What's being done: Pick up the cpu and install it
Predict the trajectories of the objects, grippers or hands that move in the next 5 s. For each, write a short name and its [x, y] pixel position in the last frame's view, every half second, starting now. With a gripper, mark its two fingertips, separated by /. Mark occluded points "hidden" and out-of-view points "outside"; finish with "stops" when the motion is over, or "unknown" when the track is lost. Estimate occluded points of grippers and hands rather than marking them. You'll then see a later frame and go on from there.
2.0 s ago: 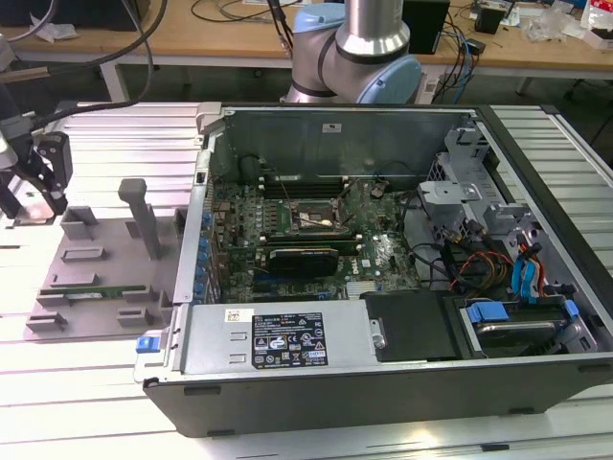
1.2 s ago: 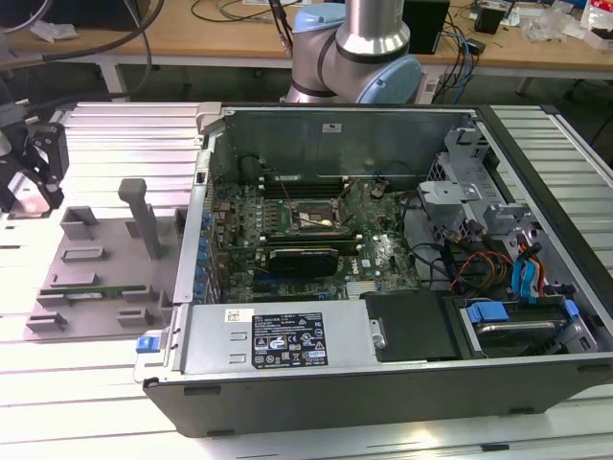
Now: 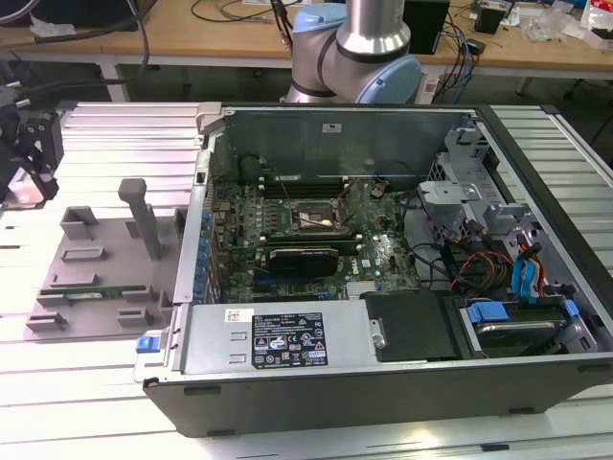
square silver CPU: [23, 195] [20, 191] [17, 186] [13, 180] [9, 173] [5, 167] [2, 161] [2, 155] [1, 150] [1, 144] [5, 141]
gripper: [61, 221]/[21, 224] [58, 217]/[18, 221] [55, 212]/[15, 216] [52, 208]/[11, 212] [49, 203]/[7, 207] [45, 198]/[3, 202] [41, 192]/outside [38, 187]/outside [35, 183]/outside [31, 177]/outside [32, 171]/outside

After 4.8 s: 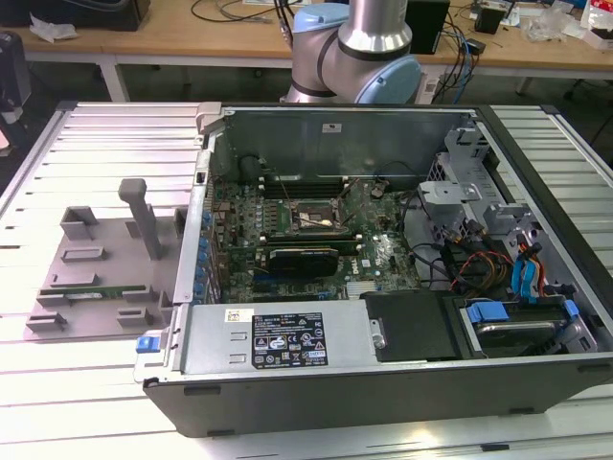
square silver CPU: [1, 141] [10, 140] [19, 140] [28, 139] [38, 138] [52, 138] [71, 138] [90, 139] [108, 139] [122, 139] [136, 140]
gripper: [30, 174]/outside [32, 171]/outside [35, 171]/outside [56, 170]/[12, 174] [76, 169]/[33, 173] [92, 169]/[48, 172] [108, 169]/[65, 172] [127, 168]/[84, 172] [143, 168]/[101, 172] [156, 168]/[114, 171] [169, 168]/[127, 172]

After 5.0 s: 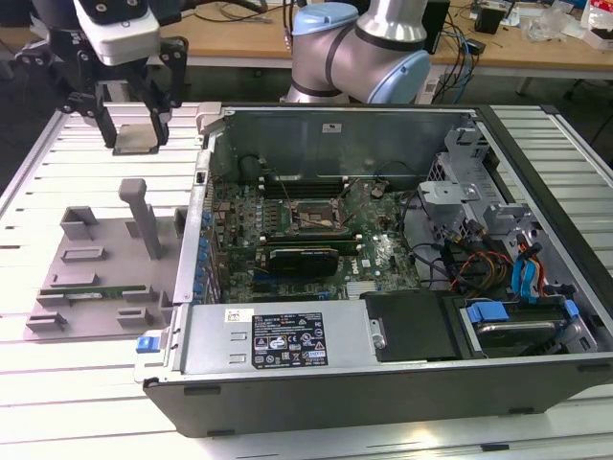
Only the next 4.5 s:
square silver CPU: [136, 140] [155, 141] [173, 142] [191, 143] [208, 145] [225, 146] [241, 149] [254, 154] [266, 159] [279, 164]
gripper: [169, 168]/[127, 172] [179, 168]/[138, 172] [201, 169]/[160, 172] [217, 170]/[176, 173] [235, 170]/[195, 173] [251, 172]/[212, 175] [269, 175]/[231, 177] [284, 179]/[248, 181] [292, 182]/[256, 184] [301, 186]/[265, 188]

